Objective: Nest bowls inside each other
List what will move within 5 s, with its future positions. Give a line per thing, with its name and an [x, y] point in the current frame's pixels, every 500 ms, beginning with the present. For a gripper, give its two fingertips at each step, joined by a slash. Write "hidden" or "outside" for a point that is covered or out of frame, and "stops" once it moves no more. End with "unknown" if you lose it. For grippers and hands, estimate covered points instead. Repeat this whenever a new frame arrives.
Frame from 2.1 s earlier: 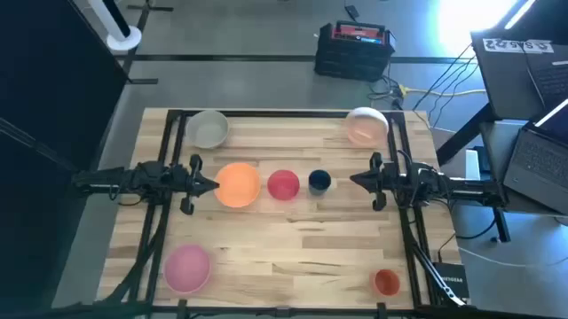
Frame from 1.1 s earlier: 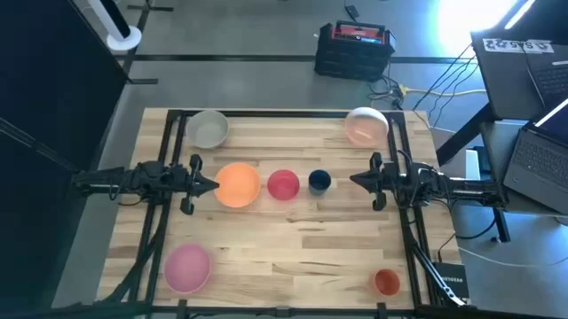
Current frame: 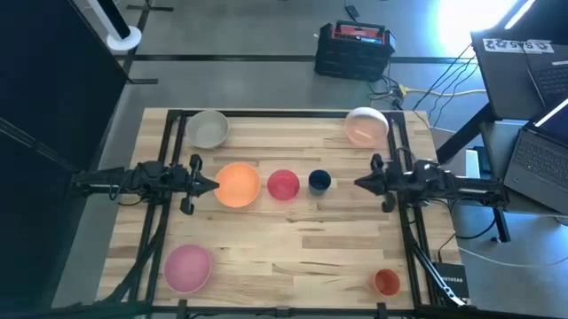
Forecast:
red cup: [385, 283] [385, 283] [385, 283] [385, 283] [385, 283] [384, 280] [371, 259] [348, 219] [327, 179] [321, 174] [322, 178]
robot's right gripper: [354, 183]/[354, 183] [380, 208]/[378, 206] [398, 253]/[393, 243] [386, 269]/[384, 257] [388, 272]/[387, 261] [387, 276]/[386, 267] [382, 270]/[382, 270] [340, 200]/[340, 200] [322, 155]/[322, 155] [323, 161]/[323, 161] [323, 167]/[323, 167]

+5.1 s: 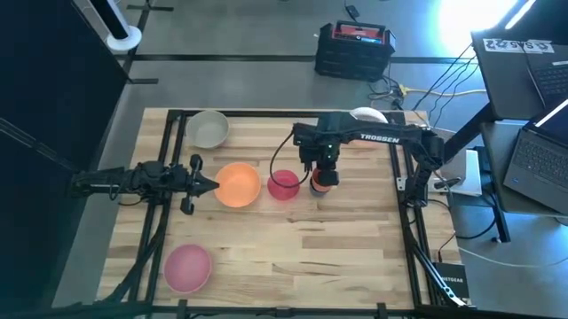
red cup: [322, 179] [329, 182] [338, 184] [343, 185] stops
dark blue cup: [320, 184] [328, 187] [336, 188] [341, 189] stops
robot's right gripper: [323, 168]/[323, 168] [329, 173]/[329, 173] [346, 173]/[346, 173] [345, 178]/[345, 175] [344, 176]/[344, 168] [300, 180]/[298, 171] [287, 200]/[285, 191] [286, 201]/[285, 193] [288, 205]/[287, 196] [285, 204]/[284, 196] [284, 202]/[284, 201]

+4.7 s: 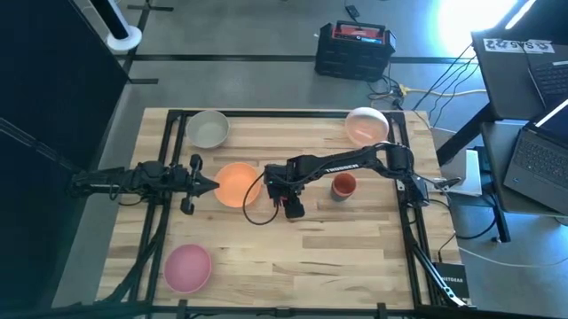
small red bowl: [283, 185] [278, 193] [261, 213] [216, 234] [196, 257] [198, 257] [198, 254] [189, 269] stops
robot's right gripper: [285, 205]/[284, 197] [281, 205]/[281, 205] [268, 230]/[268, 230] [222, 249]/[222, 249] [197, 271]/[197, 271] [197, 270]/[197, 270] [198, 265]/[198, 265] [199, 266]/[199, 264] [209, 264]/[210, 259] [236, 225]/[237, 218] [279, 197]/[279, 191]

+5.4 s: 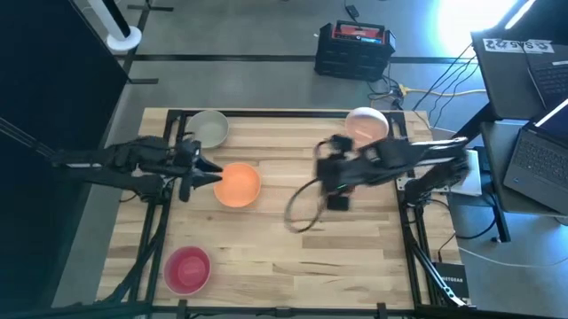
translucent pale pink bowl: [367, 128] [367, 128] [367, 128] [367, 128] [347, 142] [327, 156] [312, 168] [303, 179] [294, 190] stops
robot's left gripper: [223, 171]/[222, 178] [240, 175]/[240, 181] [238, 172]/[239, 179] [236, 163]/[237, 169] [234, 160]/[235, 167] [233, 159]/[234, 166] [233, 160]/[233, 167] [232, 162]/[232, 168] [232, 162]/[232, 168] [213, 157]/[214, 163] [206, 151]/[208, 157]
robot's right gripper: [321, 177]/[322, 170] [369, 130]/[373, 125] [359, 127]/[363, 124] [350, 135]/[354, 132] [348, 139]/[349, 138] [326, 146]/[326, 146] [294, 197]/[294, 197] [292, 208]/[292, 207] [267, 207]/[265, 195] [255, 212]/[250, 202] [254, 210]/[251, 202]

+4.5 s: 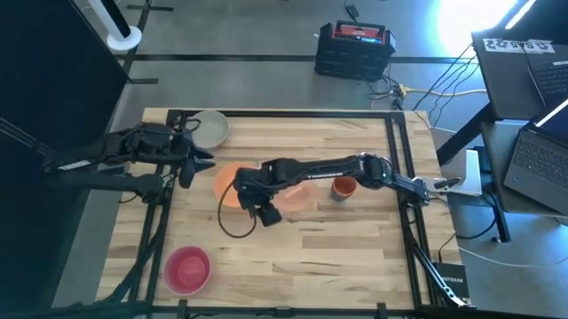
orange bowl: [237, 184] [248, 180] [258, 177] [269, 173] [278, 170] [294, 181] [297, 185] stops
robot's left gripper: [213, 157]/[214, 163] [206, 151]/[208, 157] [205, 147]/[207, 153] [203, 148]/[206, 153] [196, 147]/[198, 153] [195, 147]/[198, 153] [196, 147]/[198, 152] [197, 146]/[199, 152] [204, 149]/[206, 155] [211, 149]/[213, 156] [214, 140]/[216, 146]
robot's right gripper: [255, 212]/[250, 202] [254, 210]/[251, 202] [254, 198]/[254, 198] [272, 194]/[272, 194] [281, 190]/[281, 190] [296, 203]/[296, 203] [293, 207]/[293, 207] [292, 209]/[292, 204] [291, 198]/[292, 183] [313, 145]/[321, 130] [321, 149]/[329, 134]

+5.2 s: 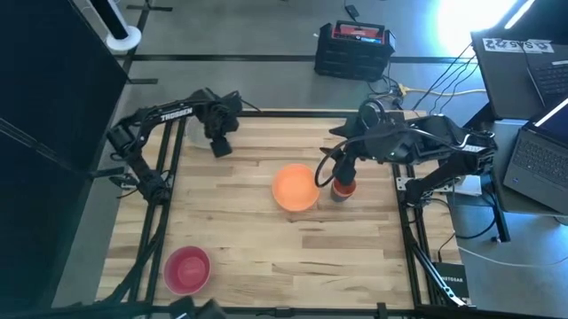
grey bowl: [207, 129] [207, 129] [218, 118] [277, 153] [298, 177] [296, 181] stops
robot's left gripper: [217, 142]/[219, 147] [218, 144]/[220, 148] [230, 146]/[230, 146] [271, 179]/[271, 179] [287, 200]/[287, 200] [288, 201]/[288, 202] [288, 199]/[286, 205] [242, 220]/[239, 229] [183, 239]/[181, 248] [190, 244]/[187, 253] [192, 245]/[190, 254]
robot's right gripper: [321, 148]/[329, 132] [325, 150]/[333, 134] [346, 165]/[354, 150] [363, 197]/[371, 183] [369, 213]/[376, 200] stops

